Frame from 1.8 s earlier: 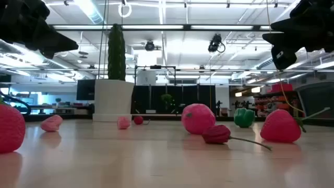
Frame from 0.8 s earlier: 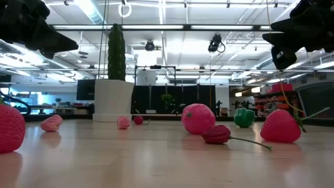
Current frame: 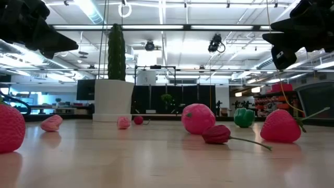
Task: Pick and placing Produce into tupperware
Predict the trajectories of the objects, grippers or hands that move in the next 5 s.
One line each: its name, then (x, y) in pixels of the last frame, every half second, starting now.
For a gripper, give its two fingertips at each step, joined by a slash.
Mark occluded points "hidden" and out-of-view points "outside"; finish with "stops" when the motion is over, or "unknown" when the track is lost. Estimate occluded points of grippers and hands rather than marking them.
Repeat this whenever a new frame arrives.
robot's right gripper: (271, 27)/(263, 36) (271, 27)/(263, 36) (271, 29)/(262, 35) (271, 12)/(262, 21) (270, 29)/(262, 39) (265, 25)/(254, 29) (244, 58)/(232, 49) (268, 77)/(249, 70) (266, 90)/(244, 84) (259, 99)/(238, 91) (257, 113)/(235, 105)

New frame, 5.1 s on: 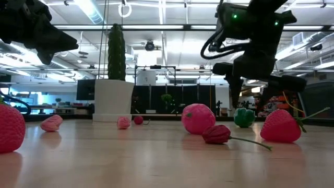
robot's right gripper: (256, 115)/(235, 107) (255, 119)/(235, 113) (254, 125)/(234, 119) (251, 123)/(236, 117) (256, 107)/(244, 102) (317, 40)/(295, 55) outside outside outside outside (314, 15)/(291, 30)

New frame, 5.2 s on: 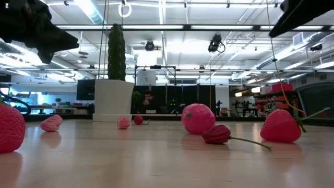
robot's left gripper: (79, 45)/(78, 40) (82, 30)/(81, 24) outside outside (157, 11)/(158, 8) (152, 18)/(153, 16) stops
robot's right gripper: (280, 31)/(269, 38) (249, 48)/(250, 51) (240, 44)/(244, 50) (238, 41)/(242, 48) (252, 36)/(251, 53) (331, 60)/(300, 77) outside/(310, 119) (331, 116)/(319, 117) (328, 95)/(327, 95) outside outside

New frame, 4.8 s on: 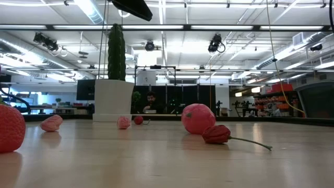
red strawberry: (3, 127) (3, 127) (3, 127) (3, 127) (3, 127) (3, 127) (3, 127) (5, 127) (8, 126) (21, 124) (54, 111)
robot's left gripper: (152, 19)/(153, 17) (152, 19)/(153, 17) (152, 19)/(153, 17) (152, 19)/(153, 16) (141, 30)/(142, 28) (98, 32)/(98, 18) (3, 64)/outside outside (6, 108)/(4, 108) (31, 103)/(31, 103) (72, 91)/(72, 90)
robot's right gripper: outside outside outside outside outside outside outside/(319, 12) (332, 4)/(323, 19) stops

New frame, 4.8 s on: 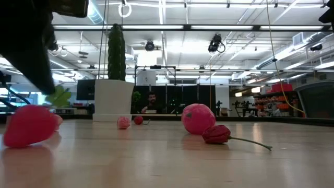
red strawberry: (33, 123) (85, 94) (136, 64) (191, 43) (249, 29) (295, 17) hidden hidden hidden hidden hidden
robot's left gripper: (54, 95)/(54, 95) (92, 81)/(92, 81) (136, 41)/(136, 40) outside outside outside outside outside outside outside (202, 12)/(203, 4)
robot's right gripper: (332, 5)/(323, 20) (332, 5)/(323, 20) (332, 5)/(323, 20) outside/(313, 12) (299, 0)/(296, 7) outside/(293, 6) outside/(294, 6) outside/(294, 6) outside/(294, 7) (304, 2)/(300, 9) (324, 15)/(318, 23)

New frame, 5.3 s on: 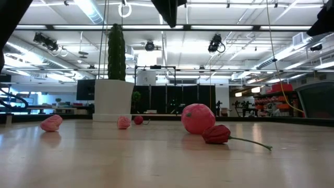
round pink fruit: (198, 119) (198, 119) (198, 119) (192, 119) (186, 118) (176, 118) (169, 117) (161, 117) (155, 116) stops
robot's left gripper: (174, 30)/(169, 24) (193, 82)/(180, 86) (201, 96)/(186, 103) (207, 103)/(190, 109) (205, 119)/(186, 128) (192, 119)/(178, 127) (179, 117)/(172, 125) (174, 119)/(170, 126) (164, 116)/(157, 125) (155, 113)/(146, 123) (163, 116)/(157, 125)
robot's right gripper: (315, 27)/(308, 34) (309, 22)/(298, 34) (307, 24)/(296, 35) stops

